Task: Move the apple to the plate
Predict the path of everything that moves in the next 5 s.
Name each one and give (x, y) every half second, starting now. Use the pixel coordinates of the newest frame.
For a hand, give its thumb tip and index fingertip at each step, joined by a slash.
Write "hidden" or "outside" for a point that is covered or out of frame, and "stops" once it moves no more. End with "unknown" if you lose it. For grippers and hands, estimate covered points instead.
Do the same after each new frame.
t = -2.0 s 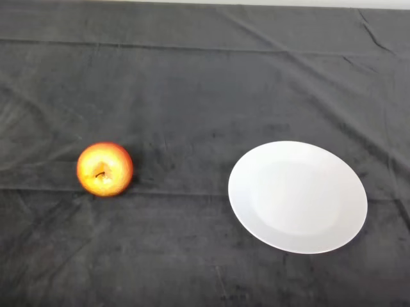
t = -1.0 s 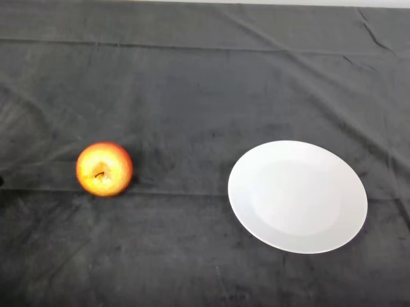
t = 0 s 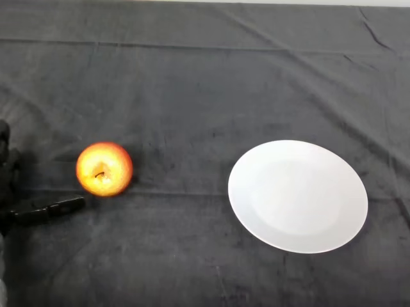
red and yellow apple: (104, 169) (104, 169) (105, 169) (121, 170) (127, 171) (136, 166) (171, 146) (212, 143) (257, 158) (275, 184) (277, 188)
black robot hand: (83, 201)/(3, 122) (119, 205)/(56, 113) (135, 213)/(81, 114) (149, 219)/(117, 117) (149, 199)/(142, 138) (156, 195)/(153, 133) (188, 180)/(192, 115) (224, 178)/(239, 113) (258, 196)/(292, 134) (268, 221)/(315, 170) (268, 226)/(320, 160)

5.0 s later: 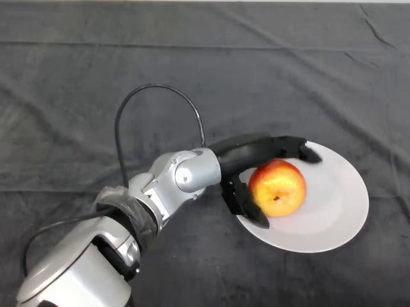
red and yellow apple: (277, 188) (278, 188) (290, 189) (282, 189) (286, 189) (285, 187) (289, 191) stops
black robot hand: (268, 226)/(320, 160) (254, 224)/(311, 122) (219, 196)/(261, 82) (177, 167)/(202, 45) (145, 184)/(142, 63) (106, 184)/(72, 67) (67, 181)/(0, 80) (4, 169)/(0, 96) outside outside outside

